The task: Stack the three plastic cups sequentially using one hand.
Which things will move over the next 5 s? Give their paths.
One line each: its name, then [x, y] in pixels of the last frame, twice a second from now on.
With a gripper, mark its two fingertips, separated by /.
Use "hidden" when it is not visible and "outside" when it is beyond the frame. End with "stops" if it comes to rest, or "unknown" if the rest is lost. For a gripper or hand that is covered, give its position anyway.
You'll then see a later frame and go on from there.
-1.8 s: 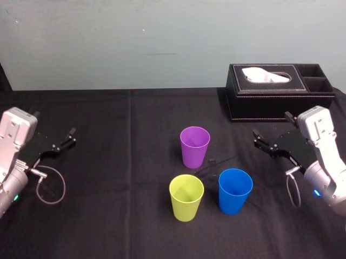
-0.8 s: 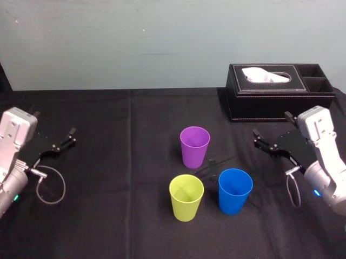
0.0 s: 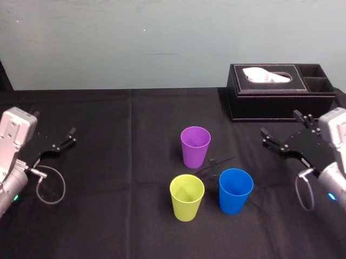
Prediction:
robot's right gripper: [262, 127]/[292, 111] [280, 133]/[311, 114] [280, 165]/[302, 138] [269, 194]/[285, 165] [253, 211]/[268, 181] [246, 213]/[260, 185] [239, 209]/[253, 183] [232, 208]/[246, 182] [223, 205]/[237, 179] [216, 199]/[231, 174] [217, 197]/[230, 175]

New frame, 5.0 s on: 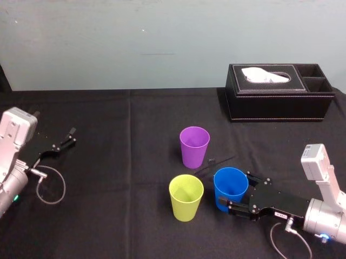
blue plastic cup: [230, 188] [230, 189] [232, 174] [235, 159] [238, 144] [221, 132] [206, 123] [200, 121] [198, 120] [196, 121] [195, 123]
robot's right gripper: [217, 197]/[230, 175] [218, 195]/[229, 177] [221, 191]/[232, 173] [230, 170]/[241, 152] [225, 148]/[237, 131] [206, 130]/[220, 114] [192, 126]/[206, 110] [186, 124]/[200, 109] [184, 123]/[199, 108] [183, 123]/[198, 109] [183, 125]/[198, 111]

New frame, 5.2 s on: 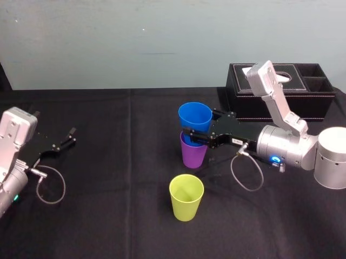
blue plastic cup: [195, 124] [194, 127] [194, 137] [195, 143] stops
robot's right gripper: [182, 127]/[197, 113] [181, 131]/[196, 117] [180, 132]/[197, 116] [179, 134]/[199, 115] [187, 134]/[206, 113] [208, 161]/[225, 138] [213, 192]/[227, 165] [201, 214]/[214, 184] [196, 214]/[209, 184] [191, 214]/[203, 185] [183, 212]/[196, 181]

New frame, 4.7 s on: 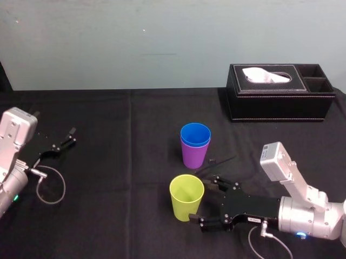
lime green plastic cup: [186, 197] [186, 197] [185, 198] [185, 198] [185, 198] [189, 193] [199, 180] [206, 157] [214, 133] [208, 126] [203, 119]
robot's right gripper: [187, 215]/[199, 184] [180, 210]/[192, 179] [174, 209]/[186, 179] [175, 205]/[184, 182] [175, 204]/[185, 182] [177, 202]/[186, 180] [188, 185]/[199, 164] [201, 159]/[213, 139] [202, 135]/[215, 117] [196, 124]/[210, 107] [190, 119]/[204, 103]

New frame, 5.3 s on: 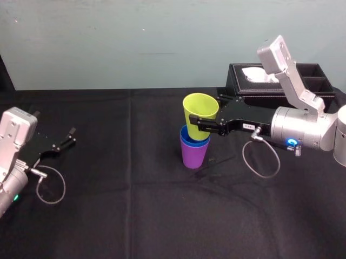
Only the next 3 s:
lime green plastic cup: [200, 115] [199, 116] [198, 119] [197, 124] [196, 130] [195, 139] [195, 139]
robot's right gripper: [188, 115]/[202, 100] [187, 116]/[201, 101] [186, 119]/[200, 104] [185, 126]/[198, 111] [185, 128]/[199, 112] [183, 129]/[201, 109] [188, 128]/[206, 108]

